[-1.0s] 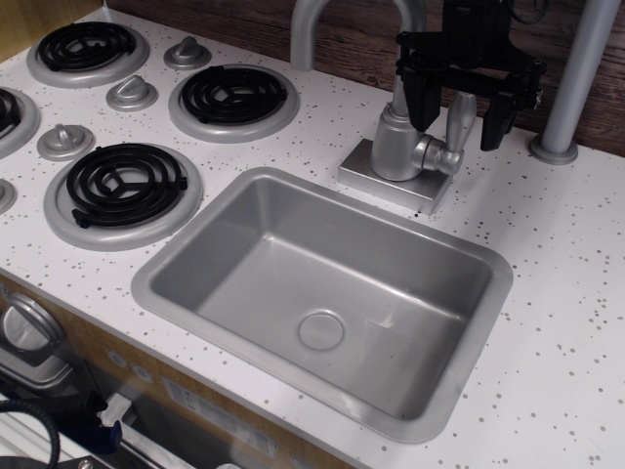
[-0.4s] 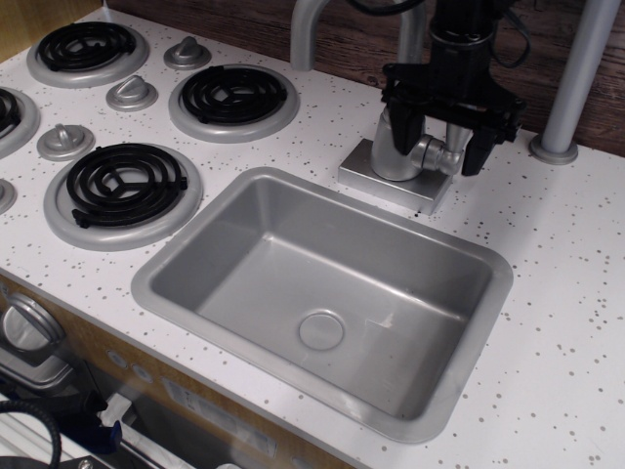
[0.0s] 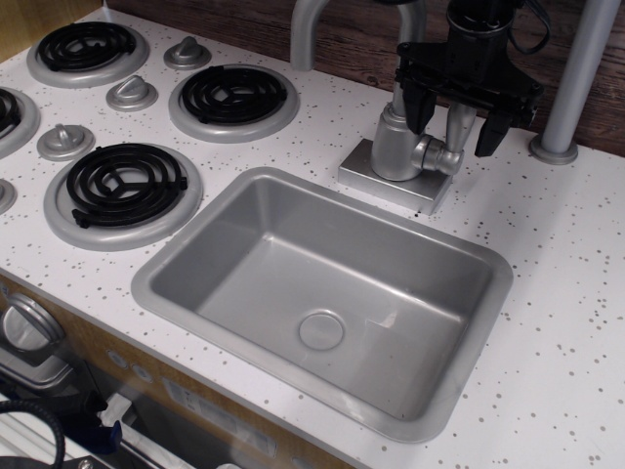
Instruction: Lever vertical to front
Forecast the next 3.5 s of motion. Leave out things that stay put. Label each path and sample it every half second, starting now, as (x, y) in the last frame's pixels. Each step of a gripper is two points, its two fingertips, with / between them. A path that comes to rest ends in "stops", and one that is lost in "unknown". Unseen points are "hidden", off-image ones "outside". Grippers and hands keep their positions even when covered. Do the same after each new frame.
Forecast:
silver faucet lever: (456, 131) (456, 132) (457, 133) (449, 145) (440, 156) (437, 169) (437, 172) (437, 175)
black robot gripper: (417, 133)/(482, 155) (429, 125)/(486, 144) (441, 117)/(490, 133) (431, 133)/(472, 146) (421, 161)/(457, 169) (414, 182)/(453, 191) (402, 183)/(456, 195) (392, 184)/(458, 199)

